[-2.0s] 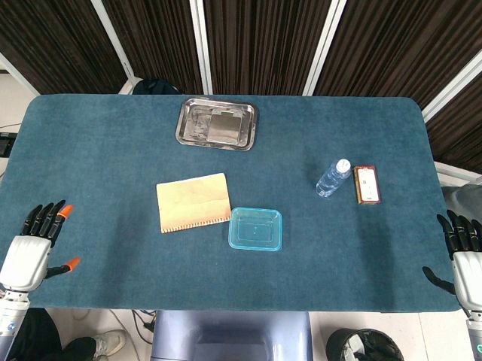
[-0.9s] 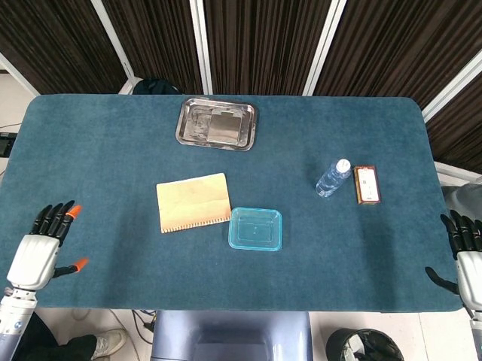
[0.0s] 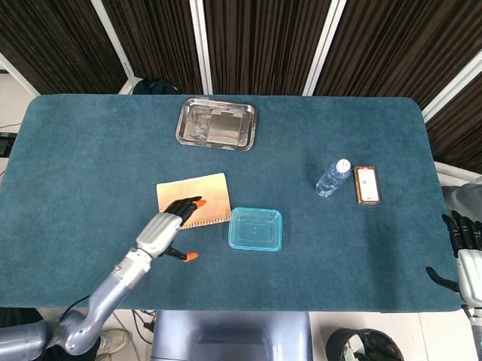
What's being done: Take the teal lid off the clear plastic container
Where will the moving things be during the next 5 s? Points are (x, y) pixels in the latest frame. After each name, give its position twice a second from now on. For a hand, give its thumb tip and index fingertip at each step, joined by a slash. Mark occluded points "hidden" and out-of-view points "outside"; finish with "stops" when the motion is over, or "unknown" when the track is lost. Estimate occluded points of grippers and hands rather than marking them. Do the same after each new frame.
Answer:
teal plastic lid: (255, 229) (255, 229) (256, 229) (258, 230) (264, 231) (269, 244) (272, 250) (277, 248) stops
clear plastic container: (255, 229) (255, 229) (255, 229) (258, 230) (264, 231) (269, 244) (272, 250) (277, 249) stops
left robot hand: (197, 255)/(205, 202) (224, 252)/(233, 202) (237, 252)/(247, 203) (245, 251)/(255, 204) (251, 248)/(262, 206) (254, 259)/(270, 218) (256, 264)/(274, 224) (260, 262)/(280, 222) (261, 262)/(282, 222) stops
right robot hand: (427, 269)/(443, 215) (427, 268)/(444, 215) (427, 268)/(445, 215) (426, 269)/(443, 215) (424, 269)/(440, 215) (394, 269)/(401, 216) (347, 269)/(348, 217) (314, 273)/(316, 221) (305, 274)/(312, 221) (301, 278)/(308, 225) (295, 280)/(301, 228)

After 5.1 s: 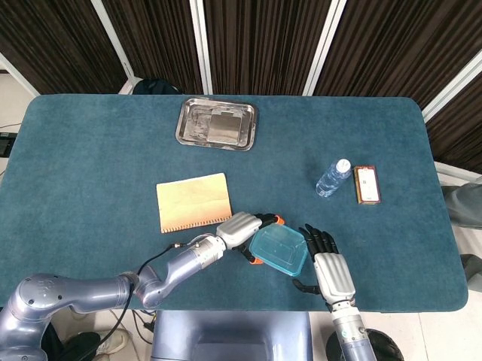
right robot hand: (294, 281)/(300, 228) (293, 280)/(300, 228) (291, 278)/(300, 226) (294, 277)/(301, 224) (295, 277)/(304, 224) (295, 275)/(304, 222) (296, 273)/(307, 220) (298, 271)/(310, 218) (297, 271)/(310, 217) (295, 269)/(310, 214) (297, 268)/(310, 213)

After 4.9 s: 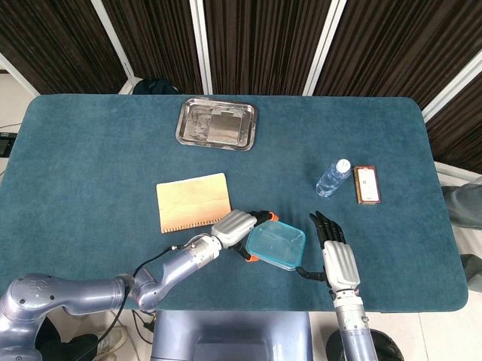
teal plastic lid: (276, 244) (285, 245) (285, 246) (284, 245) (283, 244) (286, 244) (288, 245) (291, 238) (308, 219) (338, 215) (357, 228)
left robot hand: (258, 259)/(277, 219) (264, 264)/(284, 223) (265, 263)/(285, 223) (263, 263)/(283, 222) (261, 262)/(282, 220) (258, 257)/(281, 211) (259, 253)/(282, 205) (253, 243)/(273, 193) (239, 231)/(255, 176) (206, 228)/(217, 169) (161, 237)/(165, 179)
right robot hand: (297, 269)/(310, 214) (298, 268)/(307, 209) (298, 269)/(300, 220) (299, 268)/(297, 231) (302, 265)/(299, 241) (302, 253)/(300, 244) (303, 251)/(301, 244) (300, 237)/(300, 230) (318, 218)/(317, 211) (349, 212)/(349, 203) (369, 223)/(367, 210)

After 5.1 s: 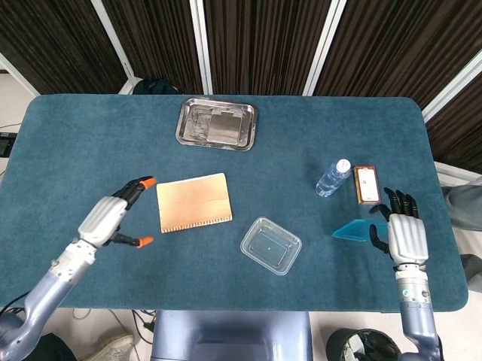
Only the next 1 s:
teal plastic lid: (361, 231) (340, 220) (340, 220)
left robot hand: (152, 239)/(155, 180) (123, 250)/(120, 191) (101, 269)/(101, 214)
right robot hand: (373, 226)/(371, 211) (363, 233)/(375, 186) (393, 263)/(399, 214)

